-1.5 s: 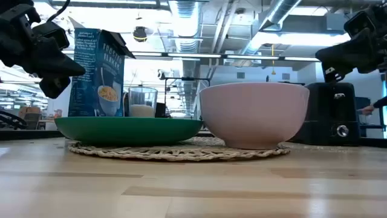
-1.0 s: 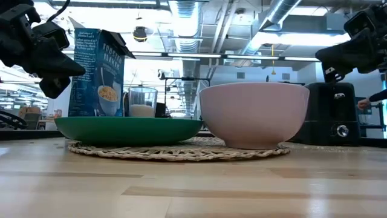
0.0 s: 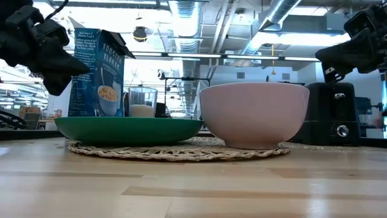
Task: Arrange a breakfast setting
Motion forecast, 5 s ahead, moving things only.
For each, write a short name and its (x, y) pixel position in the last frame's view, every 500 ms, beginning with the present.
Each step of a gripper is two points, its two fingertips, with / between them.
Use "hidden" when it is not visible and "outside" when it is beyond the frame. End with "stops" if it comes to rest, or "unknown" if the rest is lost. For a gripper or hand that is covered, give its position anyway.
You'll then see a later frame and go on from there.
robot's left gripper: (89, 72)/(89, 72) (99, 43)/(99, 43) (107, 9)/(107, 9) outside (121, 5)/outside (105, 19)/(115, 14) (99, 36)/(107, 33) (104, 43)/(110, 41) (100, 45)/(106, 40) (88, 61)/(90, 60) (89, 61)/(89, 61)

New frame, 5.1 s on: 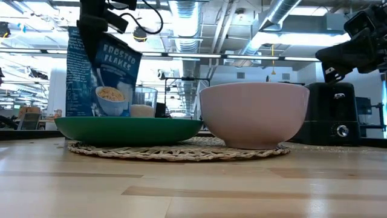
blue Frosted Flakes cereal box: (100, 84) (111, 69) (121, 54) (126, 34) (139, 21) (156, 11) (166, 4) (166, 4) (171, 2) (185, 0) (199, 0)
robot's left gripper: (90, 61)/(90, 61) (95, 56)/(95, 56) (109, 29)/(109, 29) (112, 13)/(112, 13) (124, 3)/(124, 3) outside outside outside outside outside outside
robot's right gripper: (318, 56)/(316, 58) (319, 56)/(316, 58) (318, 56)/(316, 58) (318, 56)/(316, 58) (319, 57)/(316, 58) (316, 35)/(314, 37) (311, 34)/(308, 38) (311, 30)/(292, 52) (306, 35)/(290, 57) (297, 20)/(284, 43) (298, 4)/(285, 30)

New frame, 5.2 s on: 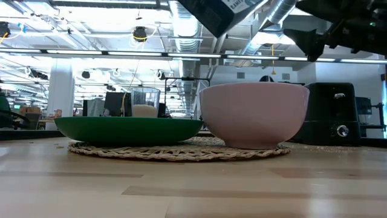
robot's right gripper: (294, 5)/(281, 30) outside/(269, 10) outside/(255, 6) outside outside outside outside outside outside outside outside

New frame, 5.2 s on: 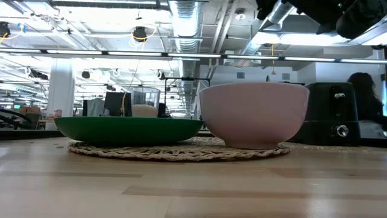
blue Frosted Flakes cereal box: hidden hidden hidden hidden (204, 0) (203, 0) (203, 0) (225, 0) (247, 0) (271, 0) (295, 1)
robot's right gripper: outside outside outside outside outside outside outside outside outside outside outside/(327, 0)

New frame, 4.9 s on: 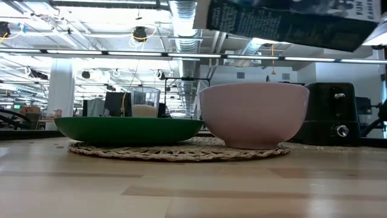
blue Frosted Flakes cereal box: (293, 0) (304, 3) (320, 7) (320, 13) (320, 19) (318, 23) (315, 23) stops
robot's right gripper: outside outside/(335, 5) outside/(359, 8) outside/(363, 18) outside/(351, 21) outside/(343, 12) outside/(342, 12) outside/(335, 10) stops

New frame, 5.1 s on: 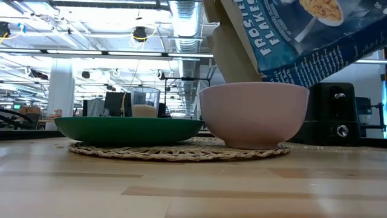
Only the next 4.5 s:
blue Frosted Flakes cereal box: (313, 24) (308, 25) (308, 24) (311, 22) (313, 15) (309, 19) (310, 16) (317, 22) (327, 22) (330, 23)
robot's right gripper: outside/(336, 10) outside/(331, 9) outside/(333, 6) outside/(338, 4) outside/(337, 7) outside/(330, 1) outside outside/(344, 8) outside/(360, 11) outside/(370, 16)

